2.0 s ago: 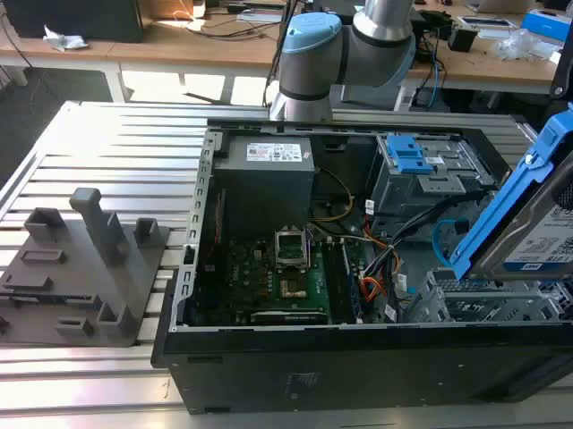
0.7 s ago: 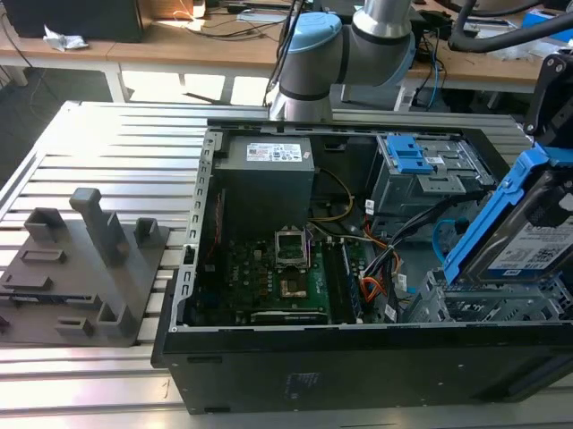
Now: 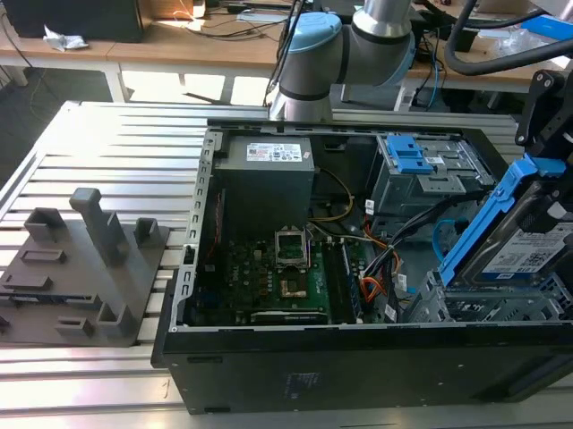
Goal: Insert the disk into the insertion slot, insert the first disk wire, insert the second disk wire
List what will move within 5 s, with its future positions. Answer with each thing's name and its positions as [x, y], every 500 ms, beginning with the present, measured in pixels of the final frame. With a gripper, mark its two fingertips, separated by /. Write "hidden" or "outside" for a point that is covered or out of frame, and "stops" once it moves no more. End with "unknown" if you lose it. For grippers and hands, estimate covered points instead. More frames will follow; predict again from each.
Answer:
hard disk in blue caddy: [517, 226] [512, 231] [506, 236] [501, 243] [495, 249] [492, 254] [487, 261] [470, 293] [464, 306] stops
gripper: [516, 203]/[531, 225] [512, 205]/[527, 227] [506, 213]/[520, 235] [501, 220]/[514, 242] [494, 230]/[507, 252] [489, 236]/[502, 258] [490, 236]/[502, 258] [488, 233]/[505, 260] [491, 239]/[501, 255] [496, 246]/[496, 247] [496, 246]/[496, 247]

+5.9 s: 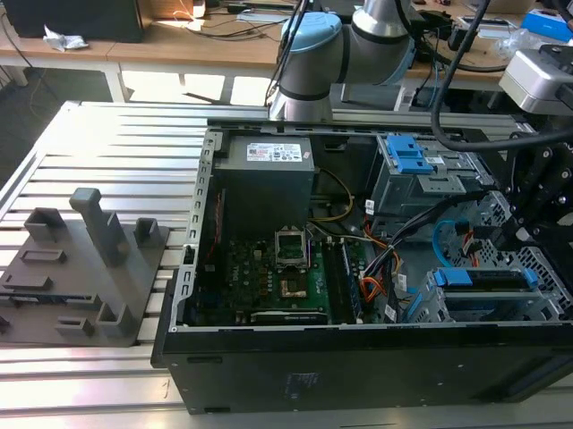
gripper: [506, 242]/[507, 243] [509, 229]/[509, 230] [496, 216]/[497, 216] [492, 219]/[492, 219] [488, 213]/[496, 226] [485, 217]/[495, 234] [482, 221]/[492, 238] [483, 225]/[493, 241] [487, 232]/[490, 238] [493, 243]/[497, 248] [502, 259]/[506, 265]

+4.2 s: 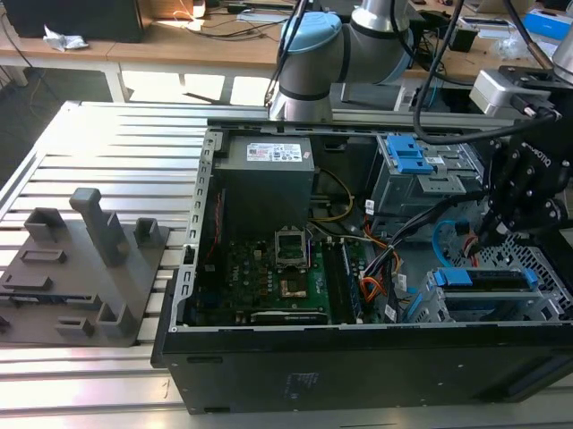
red and black power cable: [475, 245] [478, 248] [480, 252] [482, 255] [484, 258] [484, 258] stops
gripper: [487, 233]/[490, 238] [496, 249]/[500, 254] [501, 256]/[504, 262] [503, 257]/[506, 263] [502, 259]/[505, 265] [503, 261]/[507, 267] [504, 262]/[508, 268] [504, 265]/[507, 271] [502, 262]/[508, 274] [509, 252]/[516, 264] [524, 240]/[525, 241]

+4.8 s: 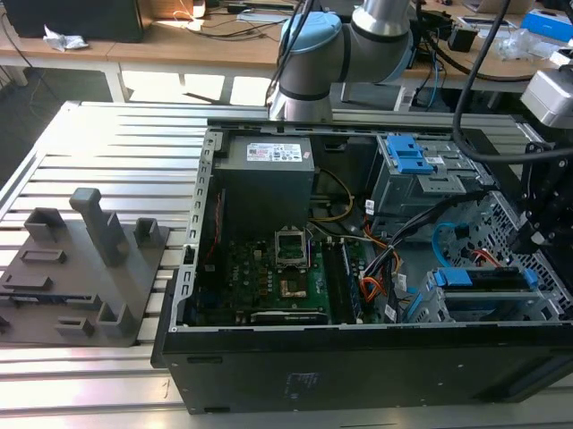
gripper: [518, 241]/[524, 251] [529, 232]/[530, 232] [530, 231]/[531, 231] [530, 231]/[531, 231] [531, 231]/[531, 231] [518, 231]/[518, 232] [501, 232]/[501, 232] [482, 229]/[482, 229] [476, 224]/[477, 224] [475, 222]/[477, 227] [471, 215]/[483, 234]

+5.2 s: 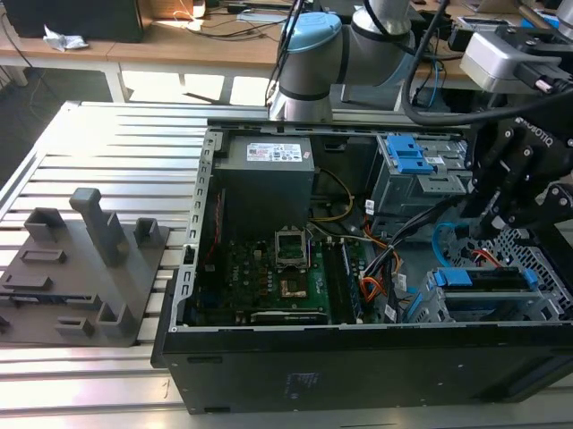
blue SATA data cable: [445, 238] [445, 238] [445, 238] [445, 238] [445, 238] [445, 238] [444, 239] [445, 242] [448, 247] [450, 252] [452, 251]
gripper: [470, 216]/[483, 235] [468, 214]/[483, 232] [461, 203]/[475, 221] [456, 210]/[470, 227] [453, 218]/[467, 236] [453, 221]/[467, 239] [458, 228]/[462, 232] [462, 236]/[466, 241] [468, 248]/[472, 253] [471, 258]/[474, 263] [471, 260]/[474, 264]

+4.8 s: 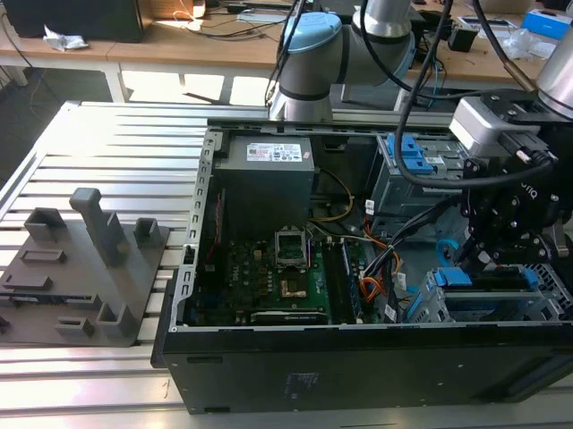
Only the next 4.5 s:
blue SATA data cable: [450, 251] [454, 250] [458, 250] [462, 249] stops
gripper: [470, 260]/[473, 265] [473, 259]/[476, 264] [481, 259]/[484, 264] [486, 261]/[489, 265] [488, 262]/[490, 266] [489, 262]/[491, 267] [490, 262]/[493, 267] [490, 263]/[492, 268] [489, 265]/[491, 270] [491, 257]/[497, 267]

